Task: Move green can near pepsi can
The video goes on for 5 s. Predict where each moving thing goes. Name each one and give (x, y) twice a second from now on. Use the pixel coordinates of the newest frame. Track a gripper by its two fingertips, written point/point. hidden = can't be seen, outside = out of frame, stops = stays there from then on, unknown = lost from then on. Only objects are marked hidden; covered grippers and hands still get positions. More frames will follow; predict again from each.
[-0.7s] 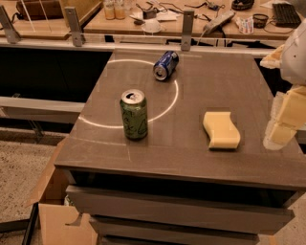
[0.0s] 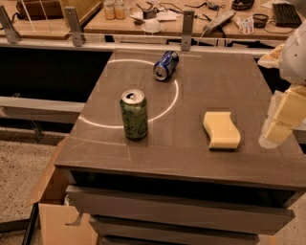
green can: (134, 115) (134, 115) (134, 115) (134, 115) (134, 115) (134, 115) (134, 115) (134, 115) (133, 115) (139, 110) (165, 89)
robot gripper: (264, 143)/(260, 62) (236, 136)/(244, 65) (207, 129)/(228, 68) (204, 127)/(225, 66) (185, 127)/(208, 67) (160, 128)/(185, 71) (139, 134)/(166, 78) (125, 137)/(151, 85) (121, 128)/(141, 92) (126, 115)/(143, 91) (152, 92)/(170, 72)

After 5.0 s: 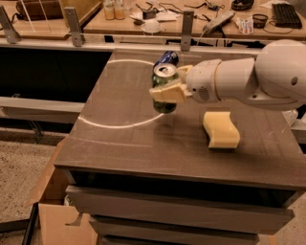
green can: (165, 89) (183, 81) (189, 74) (190, 68) (190, 62) (189, 60) (185, 63) (184, 64) (183, 65) stops
robot gripper: (152, 92)/(170, 72) (169, 84)/(188, 64) (175, 77)/(194, 58) (177, 69)/(194, 53) (177, 63)/(194, 50) (177, 60)/(192, 48) (174, 61)/(188, 50) (171, 65)/(189, 49) (169, 70)/(189, 47) (167, 74)/(192, 46) (179, 77)/(208, 47)

